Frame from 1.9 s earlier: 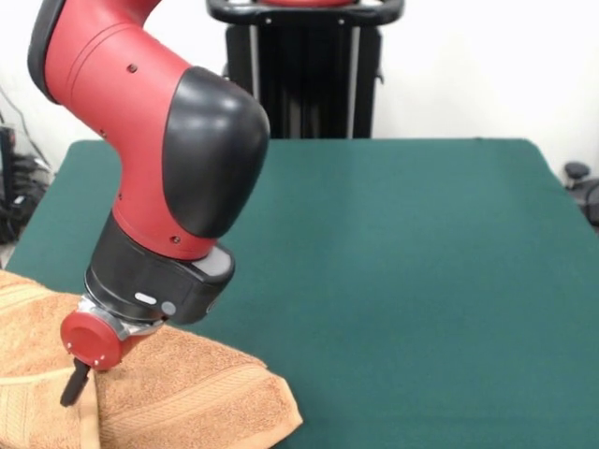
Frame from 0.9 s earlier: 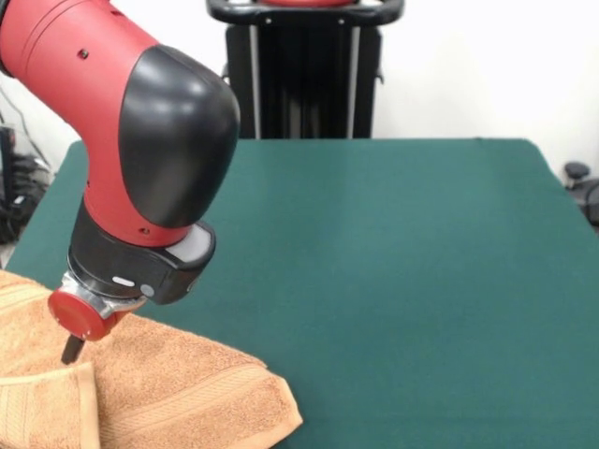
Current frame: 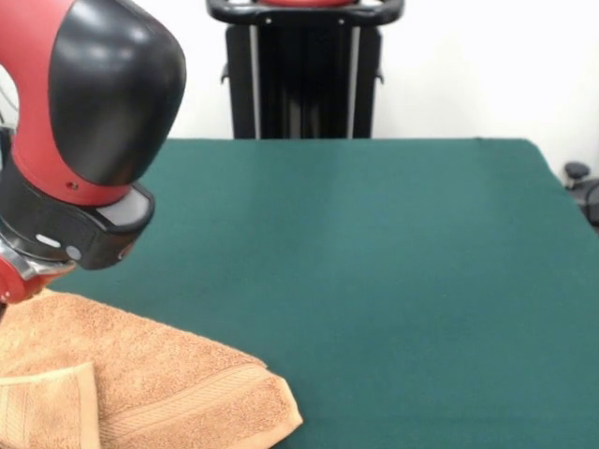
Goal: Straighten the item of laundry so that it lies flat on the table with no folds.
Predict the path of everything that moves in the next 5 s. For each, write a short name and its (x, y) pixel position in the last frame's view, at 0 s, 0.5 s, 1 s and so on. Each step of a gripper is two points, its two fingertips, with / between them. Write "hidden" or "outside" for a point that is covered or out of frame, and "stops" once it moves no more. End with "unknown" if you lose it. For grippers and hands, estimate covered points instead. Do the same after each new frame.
gripper: outside/(21, 295) outside outside outside outside outside outside/(4, 388) (55, 437)/(83, 395) (74, 423)/(102, 382) (3, 382)/(43, 347) outside/(17, 348)

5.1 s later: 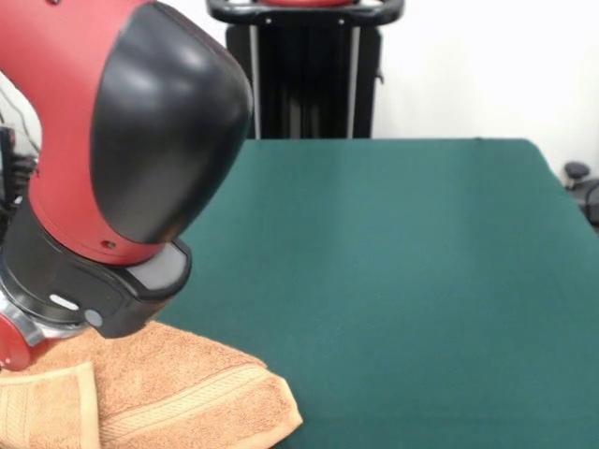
gripper: outside/(18, 349) (3, 393)/(43, 360) (4, 392)/(44, 360) (0, 391)/(41, 360) (2, 392)/(42, 360) (2, 394)/(41, 362) (3, 397)/(42, 365) (13, 400)/(50, 368) (25, 391)/(62, 359) (40, 382)/(75, 350) (41, 388)/(76, 355)

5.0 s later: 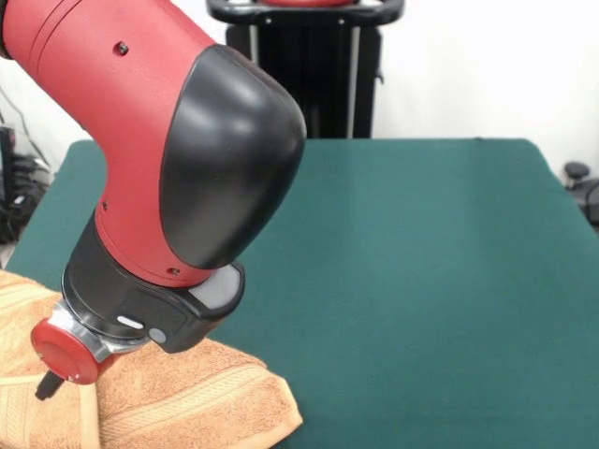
gripper: (41, 388)/(76, 355) (43, 395)/(78, 361) (43, 396)/(78, 362) (48, 402)/(85, 368) (49, 403)/(86, 370) (58, 407)/(94, 373) (83, 425)/(115, 391) (96, 439)/(125, 405) (80, 415)/(111, 386) (34, 380)/(72, 354) (21, 383)/(61, 356)

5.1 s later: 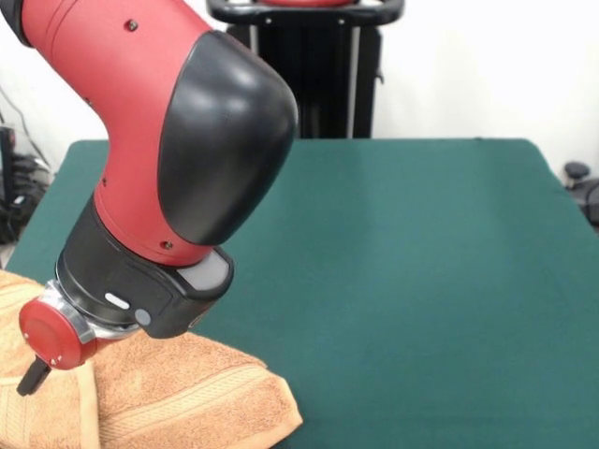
gripper: (23, 386)/(62, 359) (14, 396)/(54, 370) (10, 411)/(50, 385) (20, 415)/(59, 389) (26, 417)/(64, 391) (29, 424)/(67, 398) (37, 436)/(72, 410) (38, 438)/(73, 411) (38, 438)/(73, 412) (41, 438)/(76, 412) (59, 443)/(92, 416)

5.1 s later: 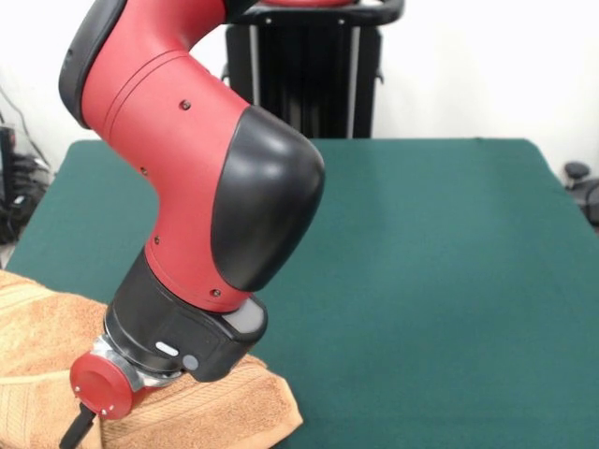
gripper: (62, 443)/(95, 416) (65, 444)/(97, 417) (68, 444)/(100, 417) (67, 447)/(99, 419) (65, 447)/(97, 421) (62, 445)/(94, 418) (57, 447)/(89, 421) (60, 447)/(91, 422) (76, 433)/(76, 433) stops

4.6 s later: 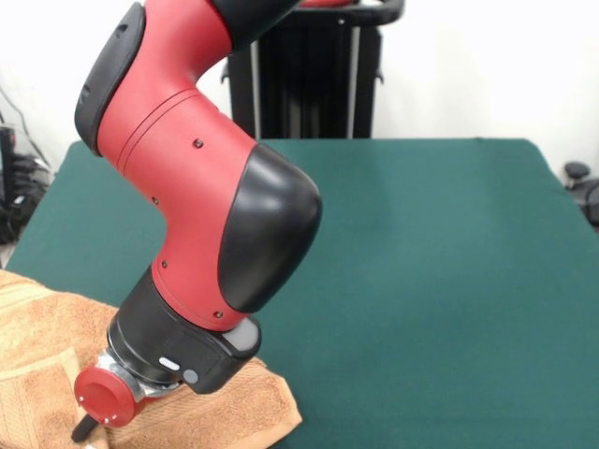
orange towel: (112, 381) (113, 380) (114, 378) (116, 376) (117, 374) (119, 372) (120, 369) (120, 365) (121, 360) (122, 355) (122, 345)
gripper: (75, 433)/(75, 433) (77, 430)/(77, 430) (87, 404)/(87, 404) (99, 380)/(99, 380) (116, 367)/(116, 367) (132, 354)/(132, 354) (144, 336)/(144, 336) (153, 321)/(153, 321) (161, 309)/(161, 309) (161, 298)/(161, 298) (172, 283)/(172, 283)

